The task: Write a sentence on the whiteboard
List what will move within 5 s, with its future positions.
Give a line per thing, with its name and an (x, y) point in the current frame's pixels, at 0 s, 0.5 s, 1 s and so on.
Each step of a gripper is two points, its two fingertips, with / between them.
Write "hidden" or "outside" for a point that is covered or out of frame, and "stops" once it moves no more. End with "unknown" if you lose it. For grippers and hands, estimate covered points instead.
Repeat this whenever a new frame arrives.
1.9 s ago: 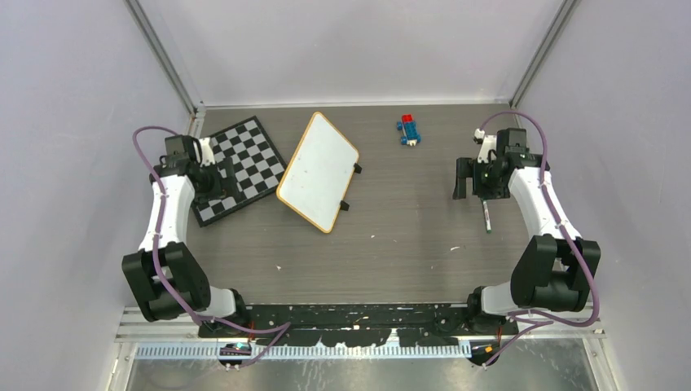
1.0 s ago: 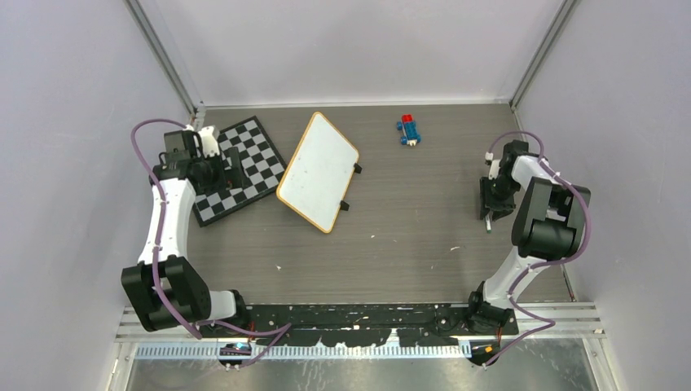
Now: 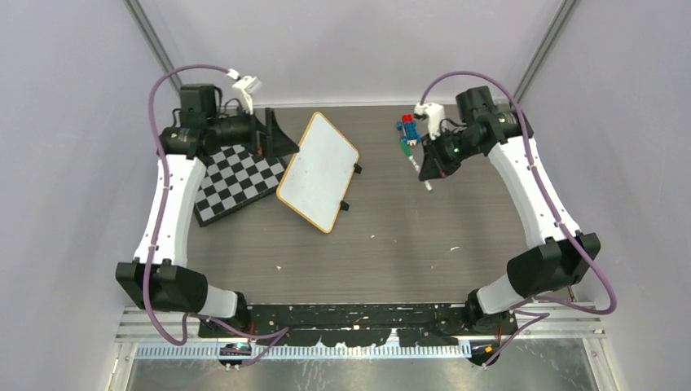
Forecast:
white marker pen: (420, 172) (387, 205) (387, 209) (388, 200) (387, 170) (385, 155) (385, 156) (387, 158) (387, 157) (388, 156) (400, 143)
green marker cap: (407, 149) (367, 187) (366, 195) (367, 189) (362, 165) (358, 152) (357, 153) (356, 157) (357, 156) (358, 155) (344, 151)
robot's left gripper: (280, 139)/(299, 147) (345, 177)/(352, 179) (363, 200)/(366, 199) (368, 199)/(368, 198) (364, 166)/(364, 165) (364, 157)/(363, 157) stops
robot's right gripper: (422, 177)/(423, 176) (392, 210)/(392, 209) (390, 214)/(391, 213) (387, 218)/(395, 200) (382, 168)/(396, 162) (374, 159)/(379, 160) (375, 159)/(376, 159) (374, 162)/(375, 163) (377, 161)/(377, 161) (376, 156)/(378, 157) (379, 154)/(380, 155)

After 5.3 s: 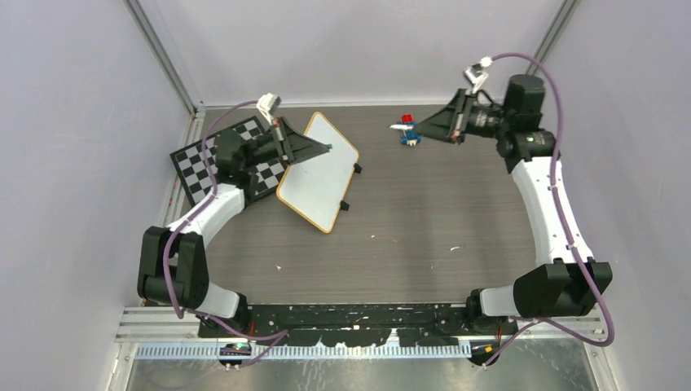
white marker pen: (416, 129) (435, 144) (447, 165) (455, 164) (456, 162) (459, 164) (468, 165) (473, 165) (479, 169) (491, 176) (493, 179)
green marker cap: (325, 147) (273, 139) hidden hidden hidden (242, 251) (247, 253) hidden hidden (247, 253) (247, 253)
yellow-framed whiteboard: (317, 172) (317, 172) (317, 172) (317, 172) (317, 172) (317, 172) (317, 172) (317, 172) (332, 176) (368, 181) (386, 174)
robot's left gripper: (328, 148)/(328, 147) (241, 149)/(243, 148) (234, 226)/(237, 227) (238, 236)/(241, 236) (234, 234)/(244, 236) (237, 144)/(262, 159) (338, 186)/(339, 205) (351, 200)/(347, 212) (349, 211)/(348, 213) (387, 220)/(385, 222) (409, 217)/(399, 227)
robot's right gripper: (412, 130)/(413, 131) (432, 142)/(434, 143) (439, 169)/(442, 169) (448, 164)/(451, 164) (447, 163)/(450, 163) (446, 165)/(449, 165) (467, 164)/(470, 164) (465, 165)/(468, 166) (472, 167)/(474, 168) (485, 176)/(487, 177) (488, 182)/(490, 183)

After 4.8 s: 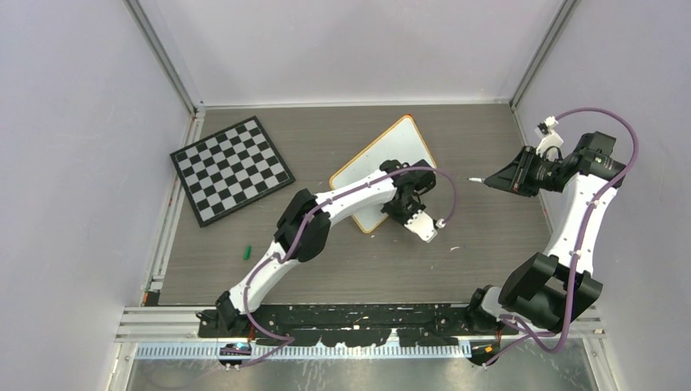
white marker pen: (492, 181) (494, 177) (495, 173) (472, 193) (455, 197) (439, 176) (420, 185) (419, 176) (420, 176) (418, 183) (419, 189)
yellow-framed whiteboard: (384, 174) (389, 173) (393, 173) (393, 173) (393, 173) (393, 173) (393, 173) (393, 173) (393, 174) (401, 193) (408, 201)
robot's left gripper: (398, 217)/(396, 219) (423, 214)/(404, 234) (371, 154)/(371, 192) (284, 156)/(310, 182) (299, 169)/(322, 179) (317, 156)/(336, 156) (324, 158)/(338, 157) (350, 155)/(360, 155) (370, 162)/(370, 162) (370, 173)/(371, 173) (384, 182)/(384, 182)
robot's right gripper: (487, 181)/(489, 183) (490, 179)/(492, 180) (491, 174)/(493, 175) (467, 192)/(470, 192) (449, 200)/(452, 200) (434, 175)/(436, 175) (414, 186)/(416, 185) (413, 177)/(415, 176) (415, 176)/(417, 175) (414, 184)/(416, 183) (417, 189)/(420, 188)

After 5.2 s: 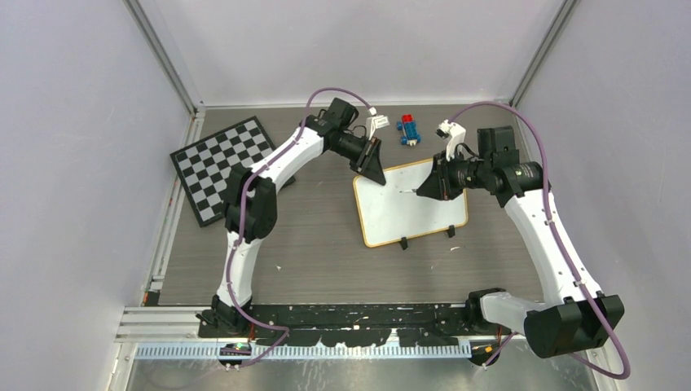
white marker pen: (421, 191) (421, 198) (420, 194) (419, 186) (410, 185) (404, 188) (402, 181) (400, 181) (396, 183) (398, 187) (403, 193)
robot's left gripper: (384, 182)/(386, 183) (369, 181)/(375, 183) (386, 177)/(386, 177) (382, 174)/(387, 177) stops
robot's right gripper: (418, 192)/(421, 190) (419, 201)/(421, 200) (418, 197)/(421, 195) (418, 186)/(420, 185) (405, 187)/(407, 185) (397, 189)/(400, 187) (397, 182)/(399, 180) (395, 181)/(398, 180) (390, 183)/(392, 181) (394, 185)/(397, 184) (395, 193)/(397, 191)

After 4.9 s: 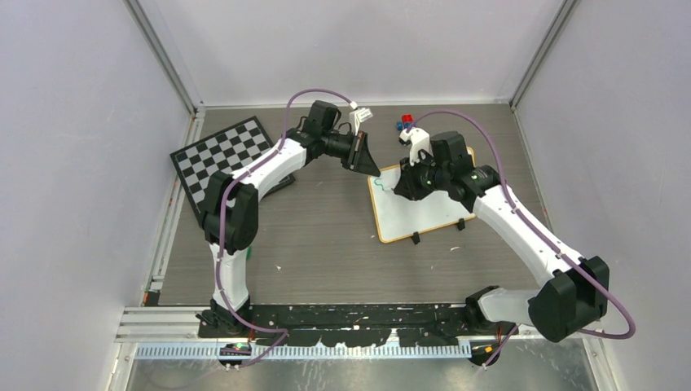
white marker pen: (404, 192) (400, 195) (403, 189) (405, 184) (406, 179) (405, 179) (408, 188) (410, 191) (411, 186) stops
robot's right gripper: (396, 191)/(399, 189) (392, 195)/(394, 193) (397, 186)/(400, 185) (403, 183)/(406, 181) (401, 179)/(404, 178) (400, 178)/(402, 177) (402, 189)/(404, 187) (406, 190)/(408, 189) (405, 186)/(408, 184) (408, 182)/(411, 181) (407, 180)/(410, 178)

